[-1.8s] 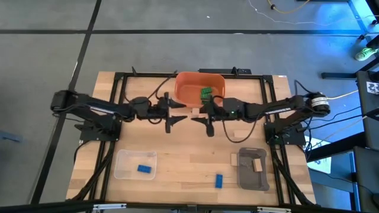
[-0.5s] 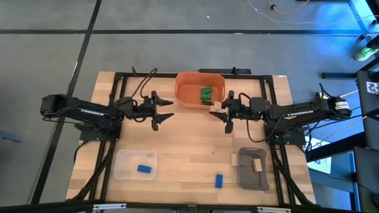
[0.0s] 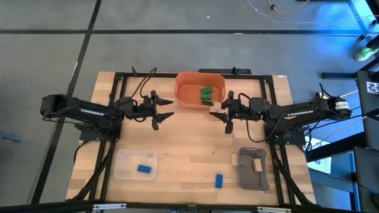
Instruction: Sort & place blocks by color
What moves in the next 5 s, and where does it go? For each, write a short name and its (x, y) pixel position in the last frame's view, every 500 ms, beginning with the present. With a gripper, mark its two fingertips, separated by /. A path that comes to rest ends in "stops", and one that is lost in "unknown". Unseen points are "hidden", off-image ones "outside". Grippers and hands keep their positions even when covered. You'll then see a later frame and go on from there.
wooden block: (216, 107) (216, 108) (215, 117) (229, 140) (243, 159) hidden hidden hidden (249, 165) stops
robot's right gripper: (209, 112)/(210, 107) (209, 113)/(210, 107) (209, 114)/(210, 108) (228, 154)/(226, 148) (250, 171)/(252, 166) (254, 170)/(256, 165) (256, 176)/(259, 166) (238, 168)/(239, 156) (229, 163)/(229, 163) (233, 157)/(233, 157) (210, 156)/(210, 156)

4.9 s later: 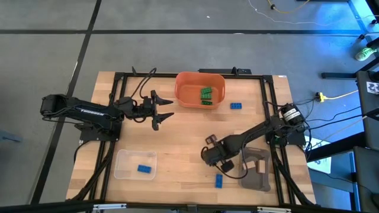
wooden block: (235, 159) hidden hidden hidden hidden hidden hidden hidden hidden (200, 114) (200, 114)
robot's right gripper: (214, 155)/(214, 155) (207, 157)/(207, 157) (209, 163)/(210, 161) (205, 162)/(211, 154) (205, 163)/(210, 156) (206, 163)/(211, 157) (213, 159)/(215, 154) (209, 144)/(211, 140) (199, 119)/(200, 114) stops

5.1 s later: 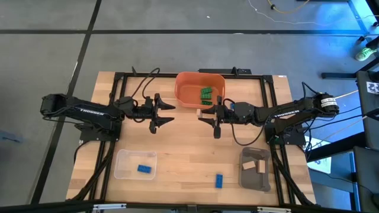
wooden block: (200, 114) (208, 128) hidden hidden hidden (253, 177) stops
robot's right gripper: (198, 118)/(199, 113) (207, 132)/(207, 127) (247, 167)/(247, 162) (254, 174)/(256, 169) (256, 175)/(260, 165) (236, 154)/(236, 143) (210, 128)/(210, 118) (209, 116)/(211, 106) (229, 105)/(233, 97) (236, 107)/(236, 99) (237, 108)/(237, 100)

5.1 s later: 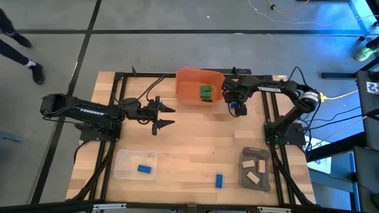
blue toy brick: (236, 106) (236, 107) (237, 107) (233, 107) (224, 104) (223, 104) (222, 103) (216, 94) (211, 89) (208, 96) (208, 98)
robot's right gripper: (238, 107)/(238, 99) (239, 108)/(239, 100) (237, 111)/(237, 103) (239, 111)/(239, 107) (225, 110)/(226, 105) (220, 107)/(221, 102) (220, 108)/(221, 103) (216, 96)/(219, 92) (209, 91)/(212, 87) (205, 92)/(214, 84) (203, 124)/(203, 110)

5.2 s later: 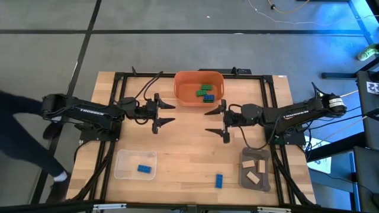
robot's right gripper: (205, 129)/(204, 114) (205, 128)/(205, 113) (205, 128)/(205, 113) (205, 128)/(205, 113) (205, 128)/(205, 114) (205, 128)/(205, 114) (205, 128)/(205, 114) (205, 128)/(205, 114) (206, 134)/(204, 120) (210, 154)/(206, 141) (210, 175)/(215, 163)

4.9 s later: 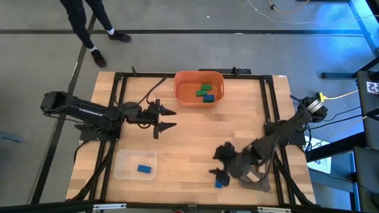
wooden block: (253, 177) hidden hidden (254, 177) hidden hidden hidden (240, 176) stops
blue toy brick: (219, 181) (219, 181) (219, 181) (219, 181) hidden hidden hidden hidden hidden (201, 141) (198, 137)
robot's right gripper: (209, 171)/(213, 159) (215, 181)/(224, 172) (216, 184)/(228, 178) (214, 181)/(226, 177) (218, 179)/(225, 176) (218, 178)/(224, 176) (214, 179)/(219, 176) (203, 170)/(206, 165) (215, 154)/(218, 149) (203, 154)/(205, 149) (194, 137)/(195, 132)

